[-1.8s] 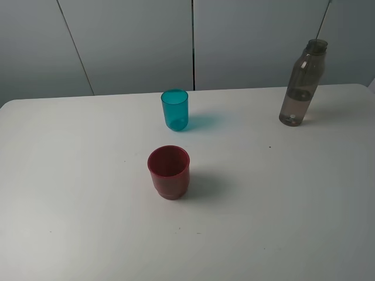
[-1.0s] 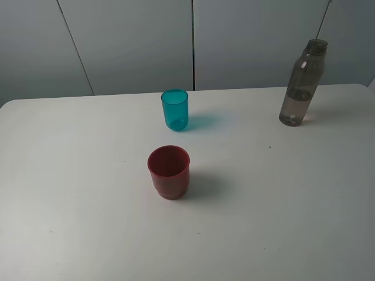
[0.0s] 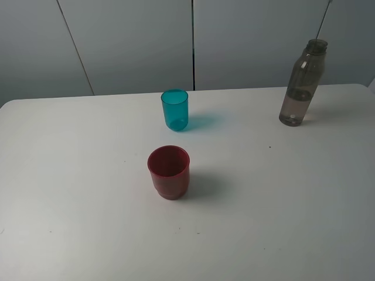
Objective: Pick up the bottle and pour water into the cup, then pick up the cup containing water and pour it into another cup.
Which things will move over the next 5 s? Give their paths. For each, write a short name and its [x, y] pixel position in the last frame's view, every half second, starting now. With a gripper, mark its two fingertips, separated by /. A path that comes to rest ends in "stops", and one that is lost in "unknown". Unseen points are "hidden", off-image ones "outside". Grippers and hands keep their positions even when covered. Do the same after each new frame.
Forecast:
black robot gripper: outside outside outside outside [320, 107]/[335, 95] [295, 114]/[317, 103] [279, 115]/[305, 106] [278, 105]/[306, 97] [278, 98]/[307, 91] [278, 95]/[307, 88] [277, 91]/[306, 85]

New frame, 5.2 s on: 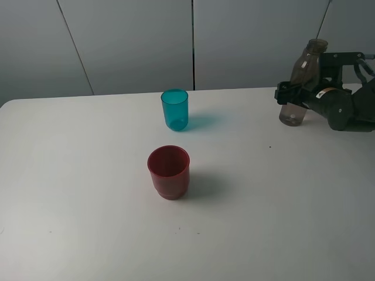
smoky transparent bottle: [303, 84] [303, 84] [301, 83] [270, 68] [239, 53] [214, 43] [208, 51] [204, 56] [203, 61] [204, 71] [206, 67]
black robot gripper: [277, 91]/[306, 85] [283, 88]/[306, 84] [281, 89]/[304, 85] [252, 77]/[274, 72] [223, 65]/[244, 59] [199, 56]/[219, 48] [197, 63]/[212, 46] [195, 67]/[207, 46] [195, 73]/[205, 51] [198, 82]/[206, 60] [201, 79]/[206, 56]

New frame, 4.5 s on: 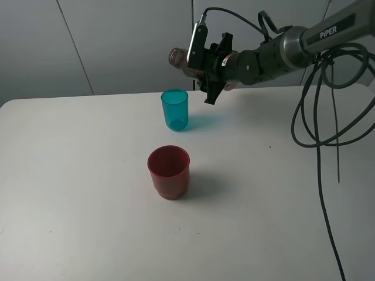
smoky transparent bottle: [204, 71] [206, 67] [207, 63] [209, 60] [211, 57] [212, 54] [213, 51] [213, 50] [214, 49] [214, 48] [215, 45]
black robot gripper: [198, 83]/[206, 60] [201, 79]/[206, 56] [203, 76]/[206, 52] [205, 73]/[206, 49] [207, 71]/[206, 46] [209, 69]/[207, 44] [210, 66]/[207, 41] [211, 65]/[207, 40] [212, 64]/[207, 39] [212, 63]/[207, 38] [213, 60]/[207, 35]

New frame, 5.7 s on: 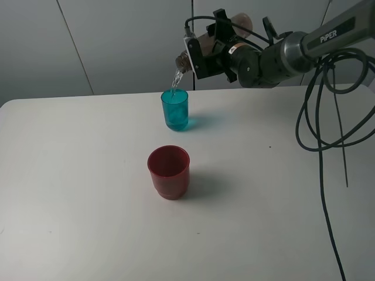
smoky transparent bottle: [216, 42] [216, 41] [215, 39] [214, 40] [213, 40] [209, 53] [212, 50] [261, 59] [302, 62] [306, 74] [304, 81]
black robot gripper: [215, 57]/[207, 32] [215, 56]/[207, 32] [216, 55]/[206, 31] [215, 55]/[205, 31] [213, 56]/[205, 31] [205, 67]/[205, 42] [202, 64]/[217, 42] [244, 69]/[266, 59] [280, 70]/[305, 65] [285, 80]/[309, 75] [282, 86]/[308, 81]

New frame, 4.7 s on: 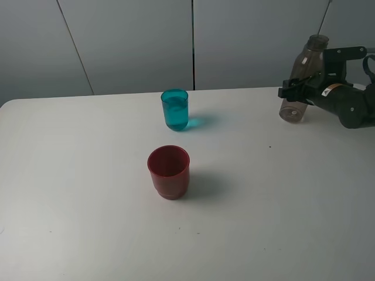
black robot gripper: [284, 85]/[307, 81] [281, 87]/[309, 81] [282, 93]/[311, 87] [279, 118]/[303, 106] [249, 114]/[281, 97] [206, 109]/[240, 90] [183, 115]/[213, 95] [175, 119]/[203, 99] [169, 122]/[196, 101] [164, 124]/[189, 104] [161, 123]/[185, 103]

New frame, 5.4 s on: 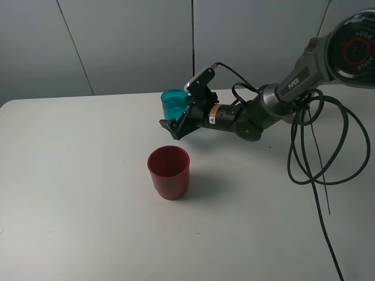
teal transparent cup: [175, 110] [175, 110] [175, 110] [175, 110] [174, 109] [174, 108] [179, 105] [186, 101] [195, 100] [205, 106] [202, 99]
black robot gripper: [159, 122]/[184, 102] [157, 120]/[182, 100] [156, 120]/[181, 100] [154, 118]/[180, 100] [156, 114]/[178, 101] [157, 112]/[177, 101] [161, 110]/[182, 99] [168, 108]/[189, 95] [176, 109]/[198, 94] [186, 118]/[207, 98] [183, 111]/[203, 91]

